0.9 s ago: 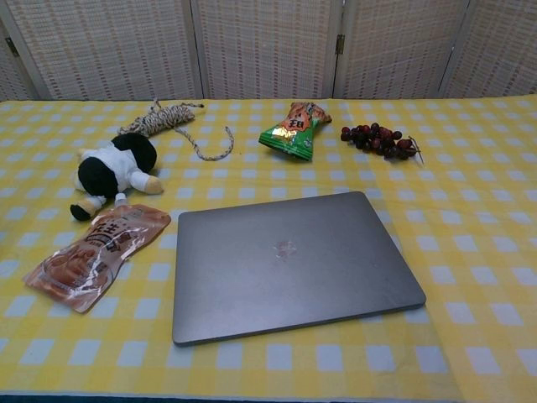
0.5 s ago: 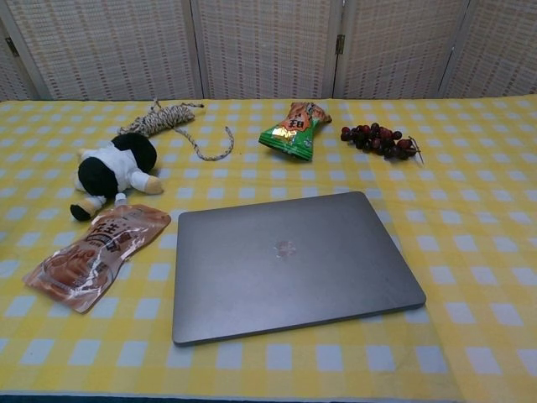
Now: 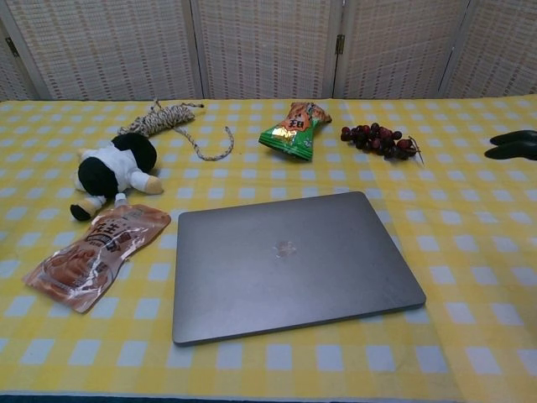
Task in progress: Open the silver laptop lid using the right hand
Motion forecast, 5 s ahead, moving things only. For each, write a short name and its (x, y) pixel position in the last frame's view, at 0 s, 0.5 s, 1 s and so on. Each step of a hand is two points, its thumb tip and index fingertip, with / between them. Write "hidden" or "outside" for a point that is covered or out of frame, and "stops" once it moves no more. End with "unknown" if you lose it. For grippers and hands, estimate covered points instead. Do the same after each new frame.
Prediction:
silver laptop: (289, 263) (289, 263) (289, 263) (289, 263) (289, 259) (289, 254) (289, 250) (284, 240) (279, 230) (268, 216) (264, 210)
left robot hand: outside outside outside outside outside outside outside outside outside (0, 227)/(6, 172) (55, 264)/(99, 215)
right robot hand: (535, 214)/(485, 154) (347, 295)/(284, 233) (305, 323)/(243, 262) (305, 329)/(243, 264) (298, 327)/(235, 262) (299, 319)/(237, 256) (300, 313)/(239, 250) (292, 295)/(237, 249) (281, 273)/(227, 232) (261, 222)/(207, 182) (253, 208)/(201, 168)

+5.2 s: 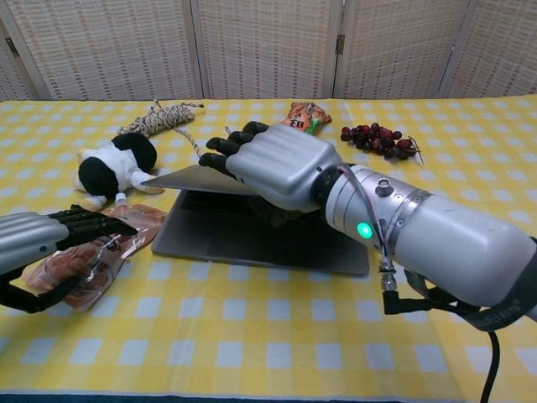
silver laptop: (263, 208) (263, 207) (264, 204) (264, 196) (263, 182) (263, 168) (263, 159) stops
left robot hand: (77, 279)/(137, 233) (114, 285)/(168, 248) (119, 284)/(172, 249) (121, 285)/(173, 251) (122, 286)/(174, 251) (123, 286)/(175, 251) (125, 286)/(177, 252) (124, 286)/(176, 252) (121, 278)/(175, 242) (96, 244)/(153, 203) (38, 192)/(74, 147)
right robot hand: (250, 201)/(199, 162) (252, 199)/(202, 160) (253, 200)/(204, 163) (262, 172)/(216, 133) (276, 120)/(234, 84) (289, 77)/(251, 43) (303, 57)/(268, 18) (318, 48)/(283, 7) (315, 45)/(284, 7) (354, 37)/(325, 4) (429, 29)/(403, 0)

